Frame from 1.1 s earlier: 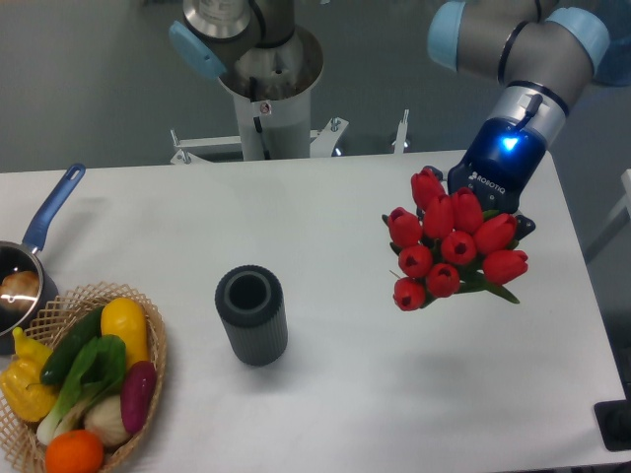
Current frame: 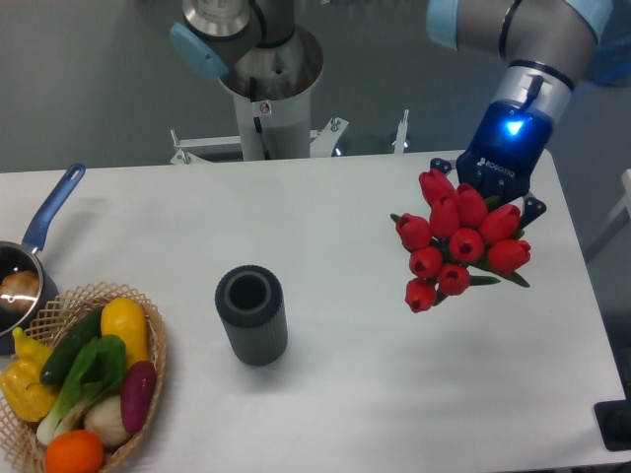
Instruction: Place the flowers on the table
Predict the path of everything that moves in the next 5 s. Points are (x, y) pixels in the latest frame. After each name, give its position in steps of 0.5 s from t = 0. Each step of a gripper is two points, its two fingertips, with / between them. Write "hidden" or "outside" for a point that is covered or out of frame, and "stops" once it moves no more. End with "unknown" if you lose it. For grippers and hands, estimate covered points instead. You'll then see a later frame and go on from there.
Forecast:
red tulip bouquet: (460, 240) (455, 245) (432, 264) (424, 282) (416, 300) (408, 314) (397, 315) (390, 319) (387, 320) (385, 321) (382, 326)
gripper: (469, 264)/(439, 251) (475, 253)/(448, 243) (459, 255)/(434, 246) (450, 275)/(428, 266) (447, 289)/(426, 279) (436, 293)/(416, 282) (425, 295)/(406, 284) (417, 301)/(396, 289) (416, 302)/(394, 289) stops

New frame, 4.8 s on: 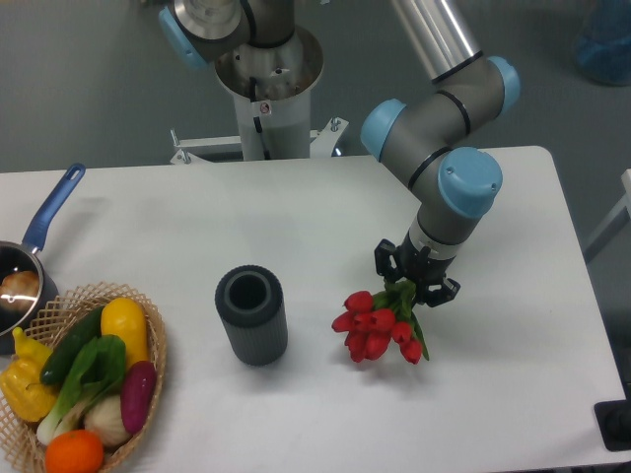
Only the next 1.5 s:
red tulip bouquet: (383, 322) (382, 331) (398, 343) (398, 343)
gripper: (412, 303)/(390, 290) (416, 306)/(388, 288) (439, 311)/(391, 283) (461, 313)/(410, 284)

